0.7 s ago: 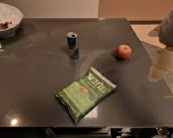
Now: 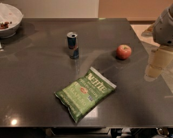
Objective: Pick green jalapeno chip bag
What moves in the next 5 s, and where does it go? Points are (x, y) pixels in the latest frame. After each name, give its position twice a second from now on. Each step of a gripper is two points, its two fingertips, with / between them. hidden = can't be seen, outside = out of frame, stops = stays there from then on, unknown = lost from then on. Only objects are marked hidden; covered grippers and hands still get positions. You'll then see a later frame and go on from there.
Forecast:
green jalapeno chip bag: (84, 94) (84, 94) (84, 94) (84, 94) (84, 94) (84, 94) (84, 94) (85, 93) (86, 92) (88, 89) (91, 80)
robot gripper: (148, 80)/(142, 35) (135, 81)/(126, 38) (121, 86)/(110, 43) (113, 93)/(100, 51) (109, 100)/(94, 58) (105, 106)/(90, 65) (102, 107)/(87, 69) (98, 104)/(86, 74) (94, 96)/(88, 79) (93, 89)/(90, 80) (97, 80)/(94, 70)

